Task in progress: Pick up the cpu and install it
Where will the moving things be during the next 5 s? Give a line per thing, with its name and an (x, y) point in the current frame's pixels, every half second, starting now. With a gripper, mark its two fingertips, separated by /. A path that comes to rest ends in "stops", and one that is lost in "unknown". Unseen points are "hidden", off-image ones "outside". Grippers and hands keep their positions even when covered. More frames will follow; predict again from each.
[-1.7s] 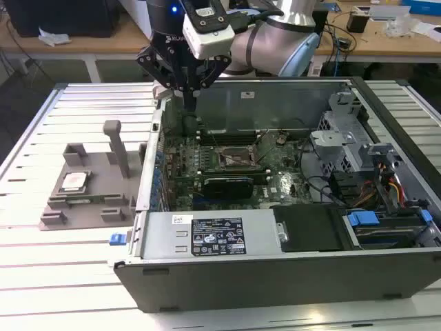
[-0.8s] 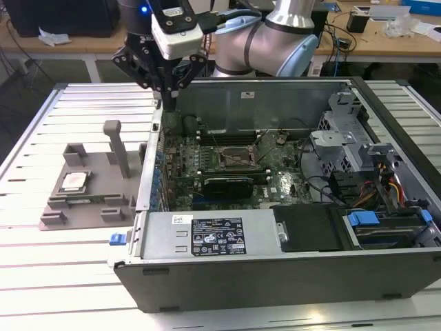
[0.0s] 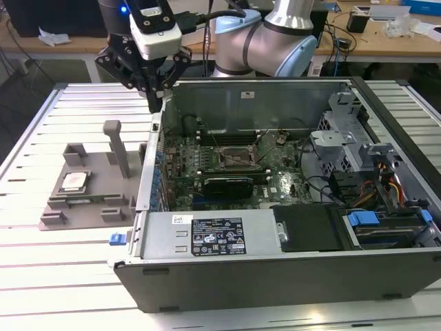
gripper: (155, 108)/(155, 108) (146, 109)/(146, 109) (141, 109)/(141, 109) (136, 109)/(136, 109) (132, 109)/(131, 109) (127, 109)/(127, 109) (123, 109)/(123, 109) (117, 109)/(117, 109) (109, 109)/(109, 109) (102, 109)/(102, 109) (96, 110)/(96, 110)

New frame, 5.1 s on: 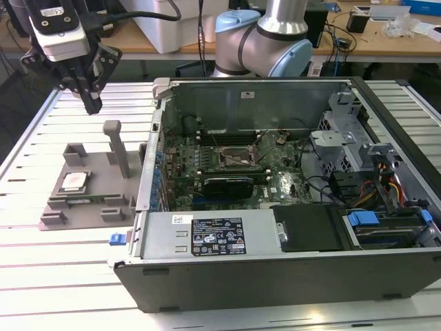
gripper: (95, 110)/(95, 110) (89, 110)/(89, 110) (82, 110)/(82, 110) (74, 110)/(73, 110) (65, 109)/(64, 109) (56, 106)/(55, 106) (40, 106)/(40, 106) (26, 106)/(25, 106) stops

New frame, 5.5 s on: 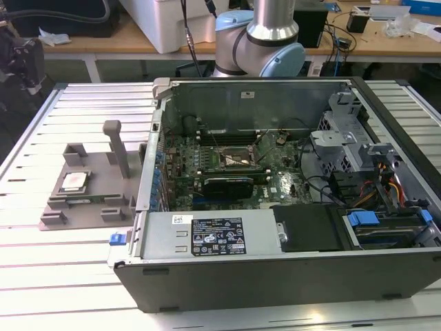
gripper: (36, 105)/(12, 105) (40, 104)/(5, 104) (42, 106)/(6, 106) (47, 110)/(11, 111) (49, 116)/(14, 116) (52, 122)/(18, 122) (55, 127)/(21, 127) (57, 132)/(24, 132) (60, 137)/(27, 138) (62, 142)/(30, 142) (64, 146)/(33, 146)

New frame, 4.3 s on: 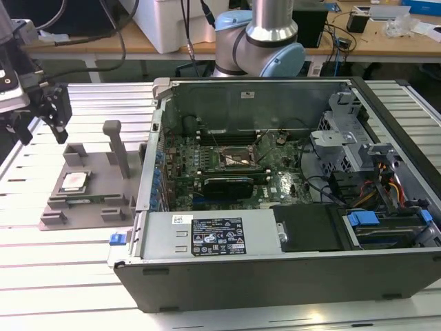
gripper: (61, 140)/(28, 140) (63, 144)/(31, 144) (66, 147)/(34, 147) (69, 149)/(38, 149) (72, 152)/(42, 152) (74, 157)/(45, 157) (76, 161)/(47, 161) (79, 165)/(50, 165) (81, 169)/(52, 170) (82, 174)/(54, 176) (85, 179)/(57, 181)

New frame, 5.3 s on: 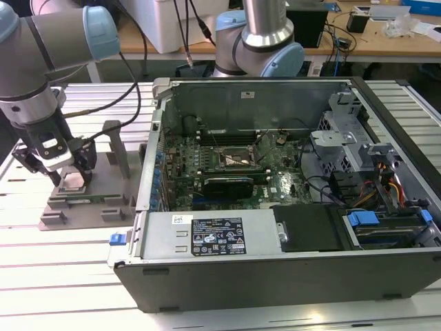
silver square CPU: (74, 181) (74, 181) (74, 181) (73, 180) (72, 179) (71, 178) (71, 178) (67, 172) (62, 163) (56, 153) (49, 140)
gripper: (86, 180)/(58, 182) (87, 182)/(59, 184) (87, 182)/(59, 184) (85, 183)/(61, 184) (85, 183)/(62, 184) (85, 183)/(62, 184) (83, 179)/(60, 181) (80, 173)/(57, 175) (76, 165)/(52, 167) (71, 155)/(47, 156) (64, 141)/(38, 142)

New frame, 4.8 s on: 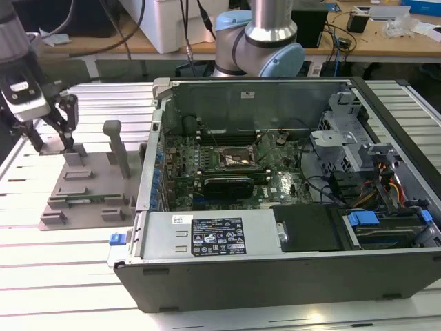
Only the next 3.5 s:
silver square CPU: (52, 146) (45, 132) (36, 118) (28, 103) (37, 103) (45, 103) (53, 102) (60, 102)
gripper: (67, 147)/(42, 148) (61, 134)/(34, 135) (54, 119)/(26, 121) (46, 104)/(17, 105) (46, 104)/(17, 105) (51, 104)/(21, 105) (65, 103)/(35, 105) (79, 103)/(50, 104)

